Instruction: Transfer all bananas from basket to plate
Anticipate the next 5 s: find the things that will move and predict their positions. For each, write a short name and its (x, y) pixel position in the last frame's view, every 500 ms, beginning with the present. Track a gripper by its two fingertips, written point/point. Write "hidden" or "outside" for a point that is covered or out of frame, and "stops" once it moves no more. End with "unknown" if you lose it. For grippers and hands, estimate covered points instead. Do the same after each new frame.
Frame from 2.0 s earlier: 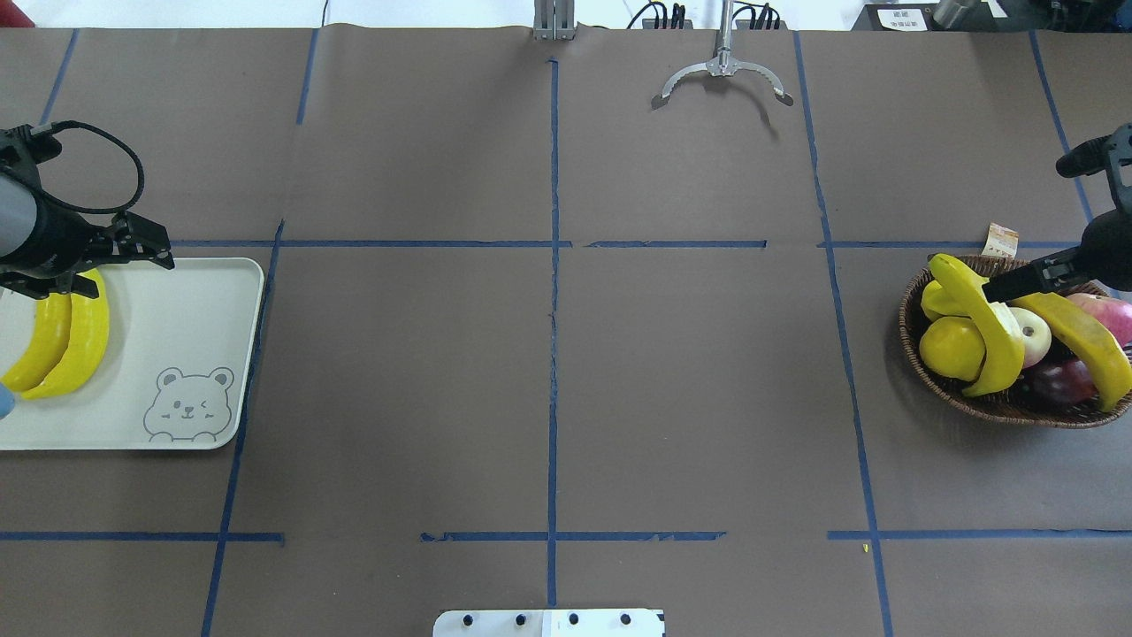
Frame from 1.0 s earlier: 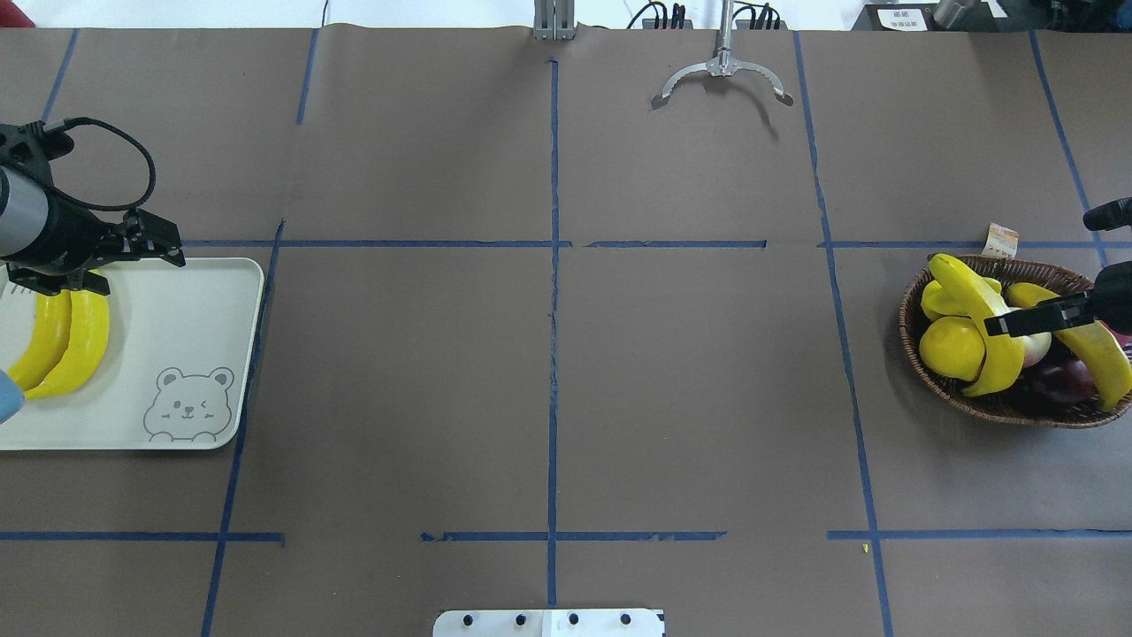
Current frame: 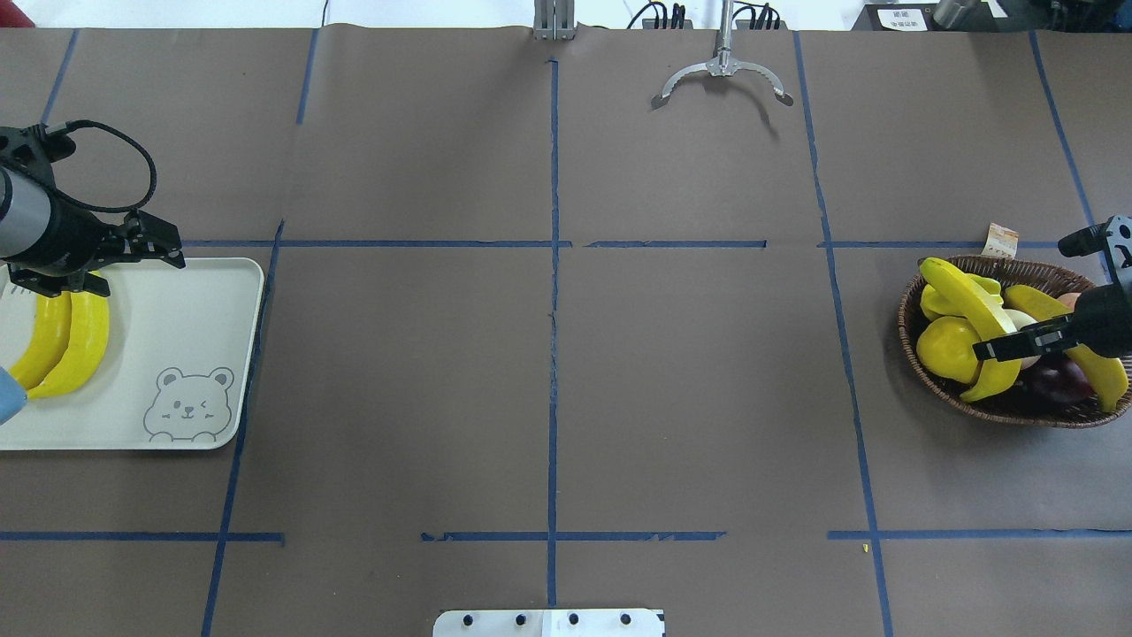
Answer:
bright yellow banana: (983, 327) (1001, 318) (993, 296) (925, 245) (825, 210) (686, 249) (600, 287) (581, 305) (561, 322) (553, 332) (547, 339)
robot's left gripper: (108, 287)/(179, 261) (110, 286)/(180, 260) (114, 285)/(184, 260) (145, 268)/(214, 243) (248, 243)/(313, 211) (340, 238)/(395, 191) (418, 255)/(470, 203) (482, 287)/(536, 236) (510, 305)/(565, 256) (521, 309)/(576, 262) (535, 304)/(572, 272)
robot's right gripper: (973, 353)/(1016, 339) (984, 354)/(1004, 347) (1019, 328)/(1038, 324) (989, 275)/(1005, 272) (815, 237)/(834, 240) (660, 281)/(683, 285) (574, 322)/(602, 324) (548, 340)/(578, 341) (542, 344)/(572, 344) (533, 356)/(563, 356) (531, 360)/(561, 359)

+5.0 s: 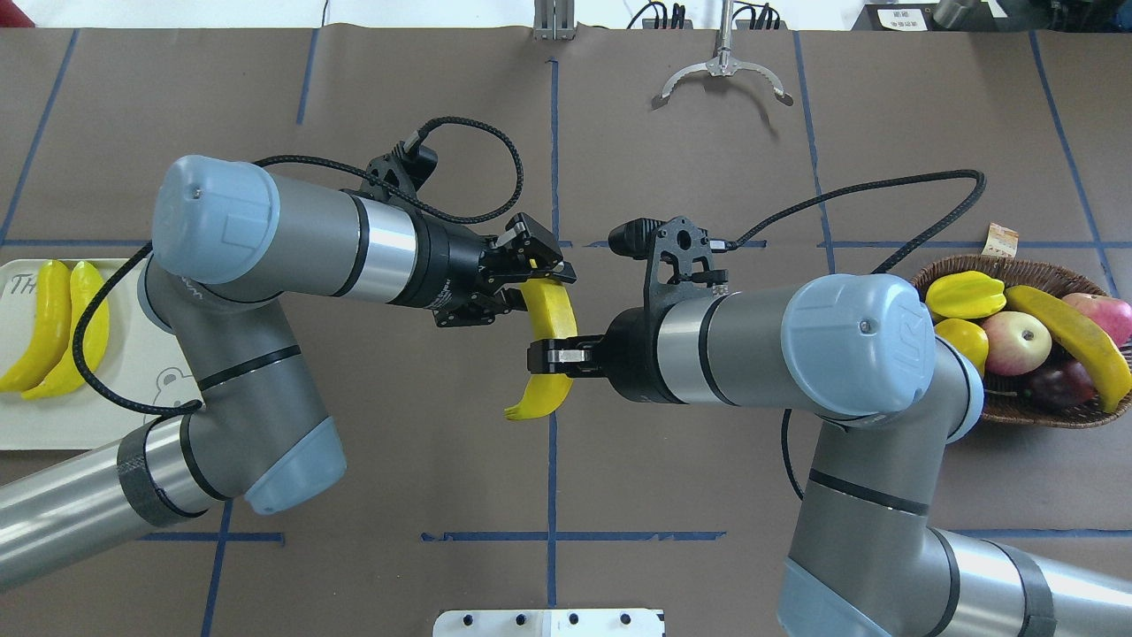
bright yellow banana: (548, 340) (533, 333) (517, 327) (434, 327) (316, 334) (197, 341) (137, 341) stops
robot's left gripper: (532, 305)/(573, 271) (543, 294)/(562, 278) (528, 288)/(547, 272) (434, 276)/(453, 259) (304, 281)/(323, 267) (174, 311)/(196, 302) (140, 314)/(163, 307) (124, 309)/(150, 301) (93, 301)/(160, 279) (102, 280)/(167, 255) (114, 269)/(178, 244)
robot's right gripper: (530, 360)/(561, 359) (524, 360)/(574, 359) (519, 356)/(594, 356) (557, 355)/(633, 356) (602, 348)/(676, 350) (624, 348)/(698, 351) (626, 348)/(699, 351) (630, 346)/(703, 350) (718, 319)/(789, 319) (903, 302)/(972, 291) (1032, 295)/(1093, 269)

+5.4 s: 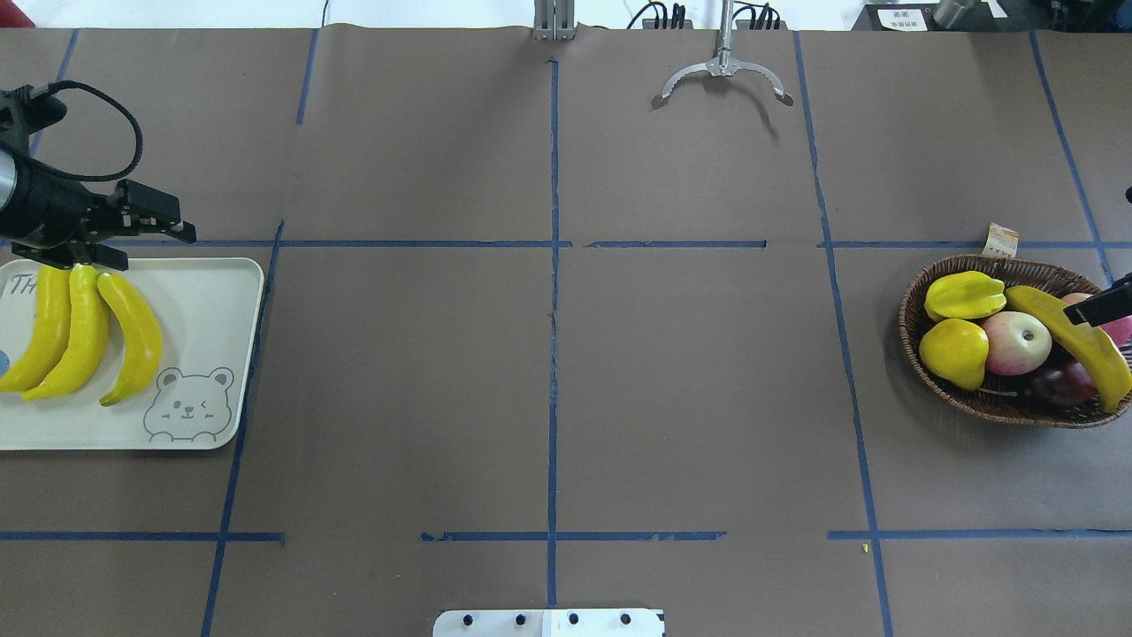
darker yellow banana: (1084, 340) (1084, 340) (1084, 340) (1084, 332) (1003, 296) (912, 257) (820, 218) (677, 257) (591, 298) (555, 326) (538, 344)
robot's left gripper: (128, 261)/(191, 237) (134, 259)/(197, 235) (137, 257)/(201, 233) (138, 257)/(201, 233) (139, 255)/(202, 232) (153, 245)/(216, 221) (262, 236)/(321, 199) (371, 241)/(423, 188) (463, 284)/(512, 232) (491, 297)/(542, 245) (504, 306)/(555, 255)
robot's right gripper: (1069, 317)/(1126, 285) (1077, 355)/outside (1070, 367)/(1120, 337) (1077, 357)/(1101, 342) outside (1055, 241)/(1080, 235) (834, 214)/(861, 214) (658, 272)/(686, 274) (566, 320)/(596, 322) (538, 351)/(569, 351) (518, 364)/(549, 364)

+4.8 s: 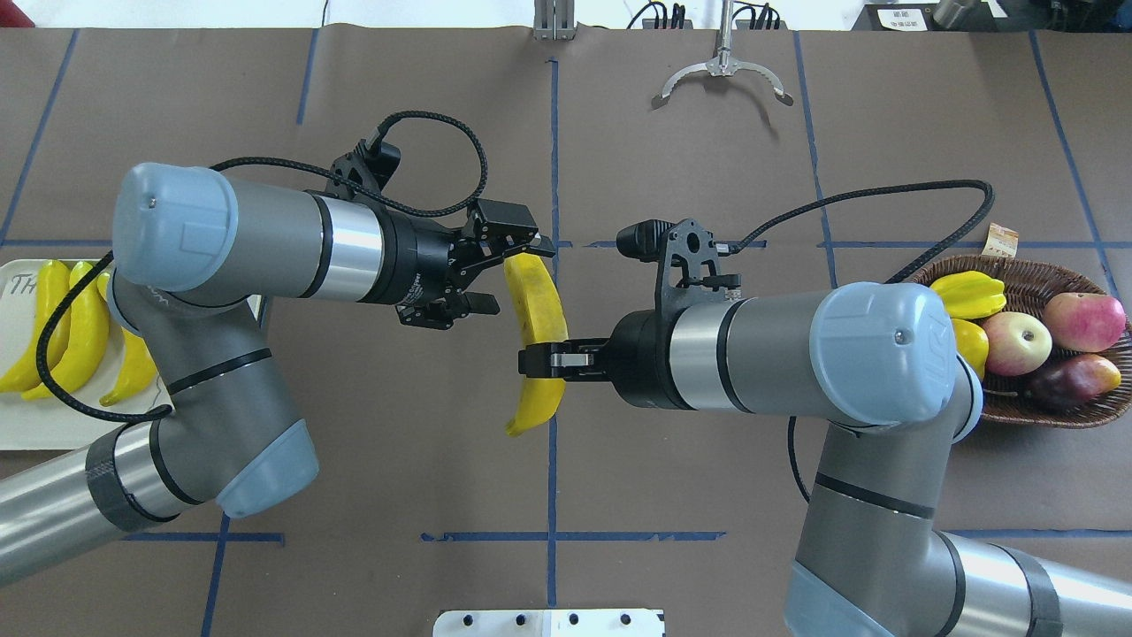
darker yellow banana: (540, 341) (535, 349) (526, 347) (516, 343) (474, 338) (366, 331) (257, 324) (192, 325) (183, 332) stops
robot's left gripper: (497, 302)/(548, 250) (514, 315)/(563, 269) (536, 311)/(557, 292) (535, 309)/(555, 291) (486, 283)/(505, 266) (371, 274)/(394, 263) (241, 277)/(266, 270) (196, 292)/(221, 286) (168, 300)/(209, 291) (107, 268)/(181, 256) outside/(30, 194)
robot's right gripper: (523, 361)/(554, 361) (516, 367)/(547, 366) (514, 366)/(547, 366) (501, 363)/(574, 366) (550, 357)/(626, 363) (655, 290)/(734, 294) (804, 216)/(882, 200) (919, 173)/(992, 156) (972, 160)/(1040, 145) (1059, 173)/(1125, 158) (1130, 203)/outside

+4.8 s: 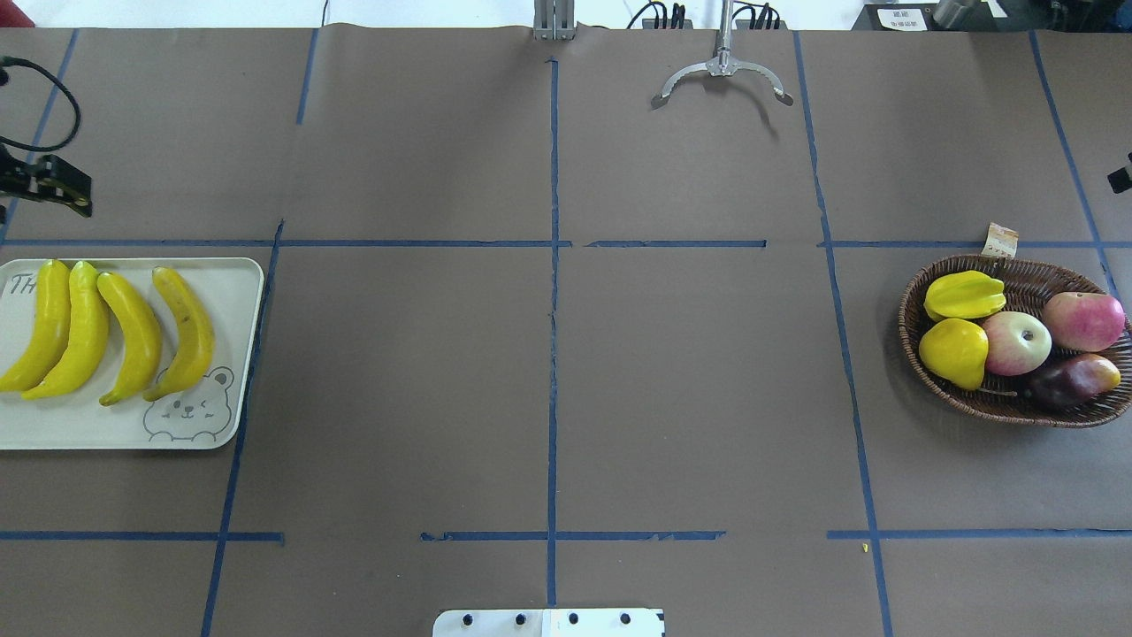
robot's left gripper: (10, 219)/(90, 213) outside outside outside outside stops
robot's right gripper: (1112, 187)/outside outside outside outside outside outside stops

